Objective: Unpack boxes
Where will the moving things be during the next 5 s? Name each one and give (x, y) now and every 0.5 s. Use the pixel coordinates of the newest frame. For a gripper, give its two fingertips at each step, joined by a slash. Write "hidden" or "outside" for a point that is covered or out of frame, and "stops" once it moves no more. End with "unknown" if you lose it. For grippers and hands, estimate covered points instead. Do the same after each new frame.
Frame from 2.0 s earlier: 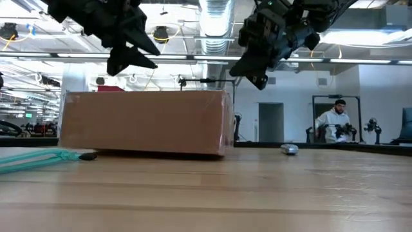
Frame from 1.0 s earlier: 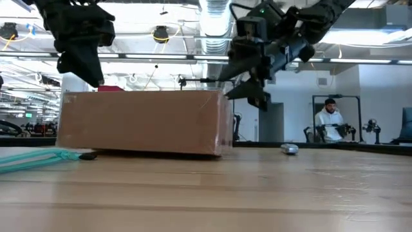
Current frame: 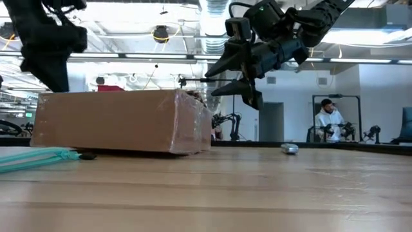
brown cardboard box: (122, 122) (144, 122) (175, 113) (194, 95) (196, 85) (201, 87) (205, 87) (210, 88) (223, 91) (226, 88) (228, 84)
robot's left gripper: (64, 95)/(68, 92) (100, 97)/(104, 90) (131, 86)/(133, 77) (163, 19)/(164, 8) (173, 81)/(172, 75) (171, 84)/(169, 83) (183, 83)/(183, 83) (171, 101)/(171, 101) (167, 108)/(167, 108) stops
robot's right gripper: (206, 78)/(211, 94) (208, 80)/(214, 97) (208, 70)/(209, 72) (236, 49)/(235, 49) (249, 52)/(249, 52) (248, 55)/(248, 55) (252, 52)/(252, 52) (261, 57)/(261, 57) (291, 75)/(291, 75) (299, 69)/(296, 76) (284, 9)/(284, 29)

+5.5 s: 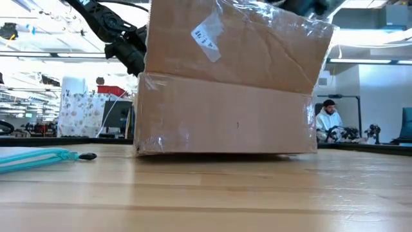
brown cardboard box: (229, 80) (234, 80) (238, 81) (228, 81) (222, 81) (215, 81) (174, 78) (172, 78) (167, 77) stops
robot's left gripper: (175, 100)/(175, 100) (177, 99)/(177, 99) (176, 99)/(176, 99) (174, 92)/(174, 90) (184, 61)/(186, 55) (210, 102)/(214, 97) (249, 67)/(254, 60) (262, 107)/(268, 102) (220, 56)/(225, 50) (133, 47)/(138, 42) (94, 105)/(95, 102)
robot's right gripper: (232, 78)/(237, 85) (232, 107)/(236, 108) (261, 82)/(263, 80) (269, 50)/(272, 51) (269, 104)/(270, 105) (268, 119)/(267, 119) (265, 113)/(263, 114) (298, 52)/(296, 56) (267, 33)/(265, 37) (214, 39)/(212, 44) (181, 103)/(181, 106)

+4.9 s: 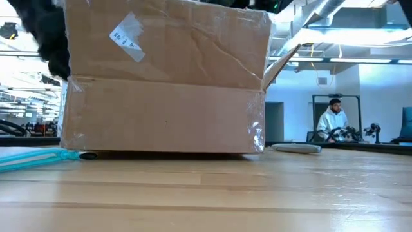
brown cardboard box: (167, 77) (174, 77) (209, 77) (215, 79) (204, 79) (183, 78) (244, 80) (269, 81) stops
robot's left gripper: (96, 96)/(97, 92) (82, 121)/(79, 119) (124, 105)/(124, 101) (102, 121)/(101, 115) (120, 28)/(117, 12) (123, 58)/(122, 49) (97, 90)/(94, 86) (101, 81)/(98, 75) (107, 59)/(105, 51) (125, 58)/(125, 48) (121, 71)/(122, 64)
robot's right gripper: (189, 94)/(189, 97) (149, 101)/(151, 103) (113, 39)/(117, 45) (118, 66)/(122, 71) (119, 68)/(123, 73) (121, 70)/(125, 75) (122, 71)/(126, 76) (126, 59)/(128, 63) (171, 64)/(170, 66) (240, 74)/(240, 76) (239, 62)/(239, 65)

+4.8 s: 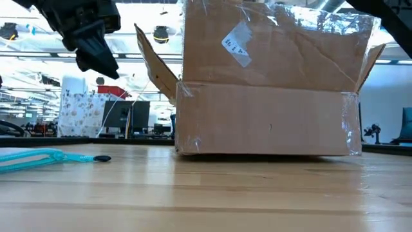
robot's left gripper: (119, 77)/(118, 69) (117, 65)/(118, 59) (118, 66)/(119, 60) (116, 68)/(118, 62) (115, 69)/(116, 63) (115, 68)/(114, 63) (100, 60)/(96, 53) (46, 39)/(52, 26) outside outside (0, 177)/(18, 175)
robot's right gripper: (242, 76)/(243, 78) (249, 68)/(250, 70) (254, 97)/(256, 99) (244, 123)/(245, 124) (242, 107)/(242, 107) (254, 13)/(254, 13) outside outside outside outside outside

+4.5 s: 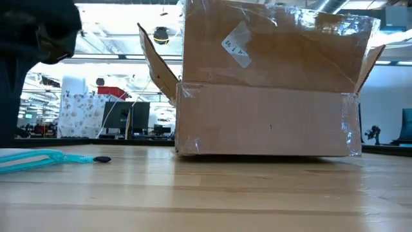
white mesh pouch with teal zipper: (29, 159) (32, 163) (33, 151) (40, 126) (70, 91) (74, 88) (80, 95) (84, 105) (84, 113) (84, 121) (85, 119)
multicolored weekly pill organizer: hidden hidden hidden hidden (303, 31) (240, 44) (210, 30) (210, 60) (217, 112) (224, 164) (169, 160)
robot's left gripper: outside (0, 177)/(18, 175) (11, 176)/(19, 176) (49, 100)/(49, 100) (145, 65)/(145, 65) (157, 36)/(157, 36) (171, 44)/(171, 44) (186, 48)/(186, 48) (183, 51)/(183, 51) (180, 75)/(180, 75) (186, 74)/(186, 74)
robot's right gripper: outside outside outside outside (296, 43)/(296, 43) (226, 64)/(226, 64) (205, 35)/(205, 35) (182, 39)/(182, 39) (170, 32)/(175, 48) (341, 76)/(317, 83) outside

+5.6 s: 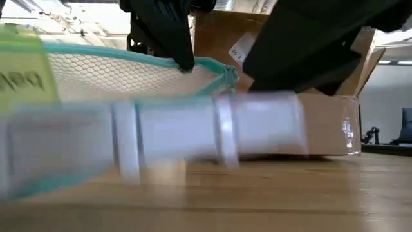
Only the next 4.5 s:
white mesh pouch with teal zipper: (87, 113) (87, 111) (87, 111) (87, 115) (90, 122) (93, 124) (99, 117) (96, 143) (93, 159) (95, 161)
multicolored weekly pill organizer: (84, 139) (129, 197) (129, 197) (58, 158) (47, 155) (48, 186) (66, 194) (73, 196) (72, 196) (67, 196)
robot's left gripper: (188, 69)/(188, 69) (189, 68)/(189, 68) (190, 66)/(190, 66) (189, 64)/(189, 64) (181, 81)/(181, 81) (182, 78)/(182, 78) (192, 73)/(192, 73) (198, 79)/(199, 73) (124, 53)/(119, 39) (35, 109)/(23, 108)
robot's right gripper: (247, 76)/(249, 99) outside outside (154, 146)/(178, 174) (131, 129)/(151, 147) (161, 114)/(180, 146) (211, 143)/(222, 185) (184, 216)/outside outside (216, 229)/outside

